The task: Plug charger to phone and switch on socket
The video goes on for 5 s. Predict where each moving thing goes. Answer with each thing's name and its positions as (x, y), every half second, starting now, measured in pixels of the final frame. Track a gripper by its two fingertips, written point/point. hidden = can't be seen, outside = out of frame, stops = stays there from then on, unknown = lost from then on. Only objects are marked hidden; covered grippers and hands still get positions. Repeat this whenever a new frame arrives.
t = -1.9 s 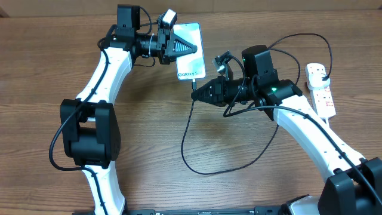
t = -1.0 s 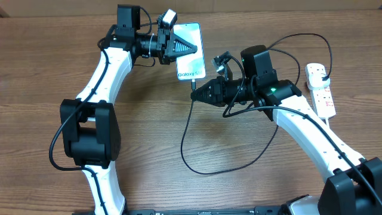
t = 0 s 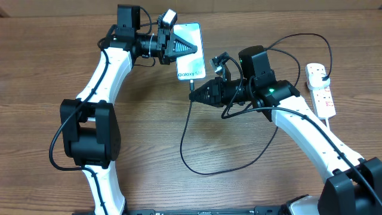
Galaxy smartphone: (189, 51) (190, 51) (190, 51) (190, 51) (190, 51) (189, 50) (188, 50) (188, 50) (186, 48) (185, 44) (185, 43)
robot's left gripper: (196, 49)/(196, 49) (196, 49)/(196, 49) (196, 49)/(196, 49) (196, 49)/(196, 49) (196, 49)/(196, 49) (196, 48)/(196, 48) (196, 48)/(196, 48) (195, 48)/(195, 47) (192, 47)/(192, 46) (192, 41)/(192, 41) (192, 41)/(192, 41)
robot's right gripper: (192, 97)/(192, 97) (191, 96)/(191, 96) (193, 95)/(193, 95) (195, 94)/(195, 94) (195, 94)/(195, 94) (194, 91)/(194, 91) (195, 90)/(195, 90) (195, 90)/(195, 90) (194, 87)/(194, 87) (193, 82)/(193, 82) (193, 82)/(193, 82)

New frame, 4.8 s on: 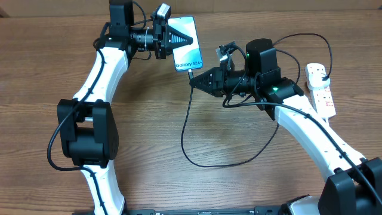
Galaxy smartphone: (185, 44) (185, 43) (185, 43) (185, 42) (183, 56) (180, 71) (175, 83) (172, 92) (175, 96) (173, 97) (170, 97)
black charger cable: (255, 98) (255, 98) (255, 97) (254, 97) (254, 101) (255, 106) (254, 110) (254, 112) stops
robot's left gripper: (192, 41)/(192, 41) (192, 41)/(192, 40) (192, 40)/(192, 40) (192, 40)/(192, 39) (194, 42)/(194, 42) (191, 65)/(191, 65) (177, 84)/(177, 84) (174, 92)/(174, 92) (174, 97)/(184, 91) (161, 97)/(172, 88) (153, 97)/(165, 89)
robot's right gripper: (193, 82)/(193, 82) (193, 79)/(193, 79) (193, 78)/(193, 78) (191, 78)/(191, 78) (199, 70)/(204, 76) (219, 77)/(226, 84) (224, 86)/(234, 91) (226, 88)/(236, 94) stops

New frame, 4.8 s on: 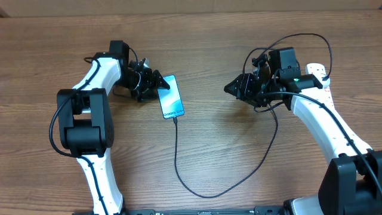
robot's left gripper: (157, 97)/(168, 88) (144, 85)/(157, 78) (136, 59)/(153, 52) (138, 62)/(161, 51) (134, 62)/(158, 52) (132, 62)/(156, 52) (132, 63)/(157, 53) (139, 64)/(165, 57) stops
robot's right gripper: (227, 90)/(237, 95) (227, 90)/(237, 95) (236, 86)/(247, 91) (254, 76)/(265, 81) (267, 77)/(278, 83) (265, 80)/(280, 88) (264, 79)/(281, 88) (271, 77)/(280, 82) (331, 77)/(331, 77) (339, 77)/(339, 77) (332, 85)/(332, 85)

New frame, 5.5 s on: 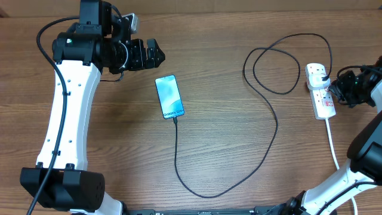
robot's right gripper: (331, 88)/(331, 88) (330, 89)/(330, 89) (330, 88)/(330, 88) (328, 88)/(328, 88) (327, 89)/(327, 89) (327, 89)/(327, 89) (325, 90)/(325, 90) (327, 91)/(327, 91) (374, 63)/(374, 64) (307, 74)/(322, 78) (297, 87)/(330, 92)

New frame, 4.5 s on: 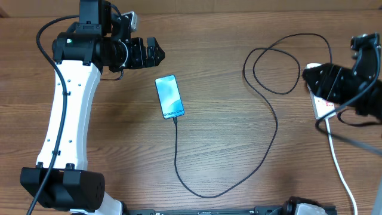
robot's left gripper: (136, 61)/(163, 56) (136, 61)/(163, 56) (136, 61)/(163, 56) (136, 61)/(163, 56) (136, 61)/(163, 56) (136, 61)/(163, 56) (136, 61)/(163, 56) (136, 61)/(163, 56) (133, 61)/(161, 56) (112, 34)/(146, 36) (89, 54)/(127, 59)
robot's right gripper: (304, 76)/(324, 80) (298, 87)/(331, 92) (299, 79)/(333, 84) (307, 71)/(347, 71) (281, 111)/(314, 108) (276, 120)/(307, 118) (273, 123)/(304, 121) stops

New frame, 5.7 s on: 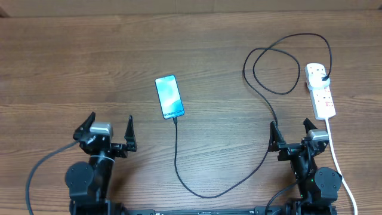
robot's left gripper: (96, 115)/(130, 118) (100, 125)/(132, 126) stops

